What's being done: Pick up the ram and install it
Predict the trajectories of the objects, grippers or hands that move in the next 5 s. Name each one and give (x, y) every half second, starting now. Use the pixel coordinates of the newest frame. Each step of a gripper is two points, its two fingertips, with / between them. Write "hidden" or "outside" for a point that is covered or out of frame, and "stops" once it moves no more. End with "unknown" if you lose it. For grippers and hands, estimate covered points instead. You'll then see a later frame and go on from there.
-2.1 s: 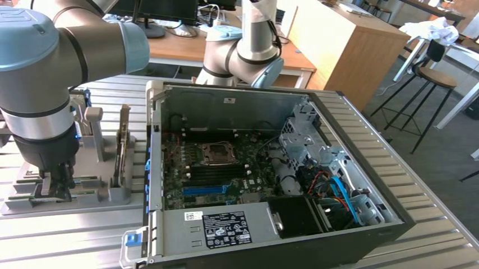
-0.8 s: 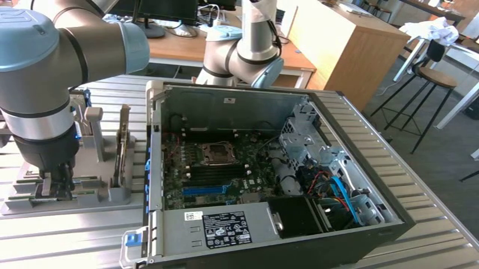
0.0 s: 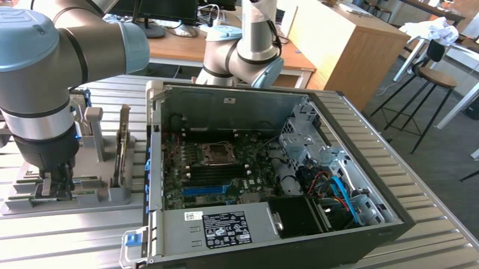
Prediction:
gripper: (68, 192)/(66, 200) (68, 191)/(66, 199) (68, 191)/(65, 199) (67, 192)/(66, 199) (67, 195)/(66, 195) (67, 195)/(66, 195) (67, 195)/(66, 195) (66, 194)/(66, 194) (66, 192)/(65, 193) (65, 190)/(65, 191) (64, 188)/(64, 188)

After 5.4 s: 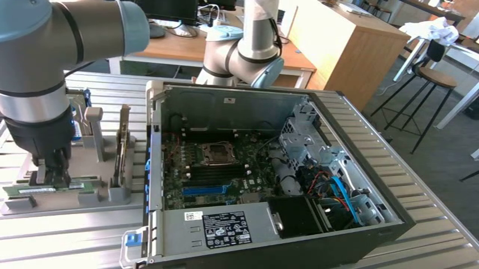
green RAM stick: (48, 189) (46, 186) (45, 184) (44, 181) (43, 178) (42, 177) (41, 175) (40, 173) (40, 171) stops
gripper: (63, 186)/(63, 186) (62, 183)/(62, 183) (61, 180)/(61, 181) (60, 178)/(60, 178) (59, 175)/(59, 176) (59, 173)/(59, 174) (58, 171)/(58, 172) (57, 170)/(57, 170) (57, 168)/(57, 169) stops

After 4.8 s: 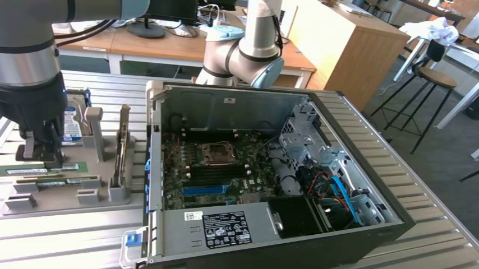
green RAM stick: (39, 169) (38, 168) (38, 167) (37, 165) (36, 164) (36, 163) (35, 161) (34, 160) (33, 157) (32, 155) (31, 153)
gripper: (56, 166)/(56, 166) (56, 165)/(55, 165) (55, 163)/(55, 164) (55, 162)/(54, 162) (54, 161)/(54, 161) (54, 160)/(54, 161) (53, 158)/(53, 159) (53, 157)/(53, 158) (52, 155)/(52, 156) (51, 152)/(51, 153) (51, 151)/(50, 151)

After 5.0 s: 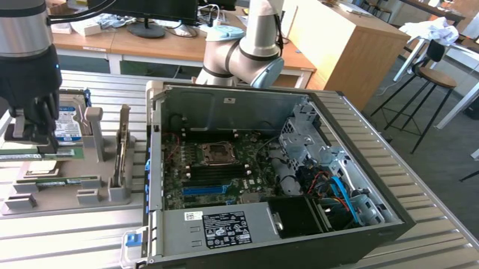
green RAM stick: (31, 153) (31, 151) (30, 149) (30, 148) (29, 145) (28, 143) (27, 141) (26, 139) (25, 136) (24, 134) (23, 130)
gripper: (51, 151)/(50, 151) (50, 149)/(50, 149) (49, 147)/(49, 147) (48, 145)/(48, 146) (48, 142)/(47, 143) (47, 140)/(46, 140) (46, 138)/(46, 138) (45, 136)/(45, 137) (44, 133)/(44, 134) (43, 129)/(43, 130) (42, 126)/(42, 126)

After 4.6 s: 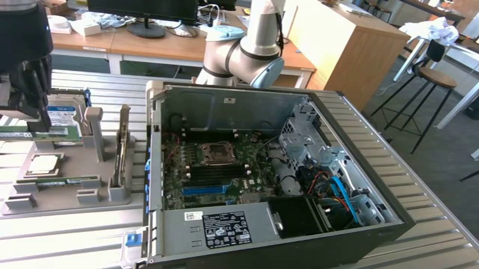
green RAM stick: (24, 133) (23, 129) (22, 126) (21, 124) (20, 122) (19, 120) (19, 118) (18, 116) stops
gripper: (43, 129)/(43, 129) (42, 125)/(41, 126) (41, 122)/(40, 123) (40, 120)/(40, 120) (39, 118)/(39, 118) (38, 115)/(38, 116) (38, 113)/(37, 114) (37, 111)/(37, 112) stops

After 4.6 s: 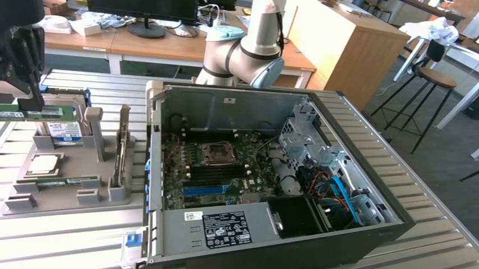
green RAM stick: (17, 113) (20, 113) (23, 113) (26, 113) (29, 113) (33, 113) (38, 113) (42, 113) (47, 114) (52, 114) (56, 114)
gripper: (36, 108)/(36, 109) (36, 108)/(36, 109) (39, 108)/(39, 109) (44, 108)/(44, 109) (48, 108)/(47, 109) (52, 109)/(52, 109) (56, 109)/(56, 109) (61, 109)/(61, 109) (66, 109)/(65, 110) (70, 109)/(70, 110) (75, 109)/(75, 110)

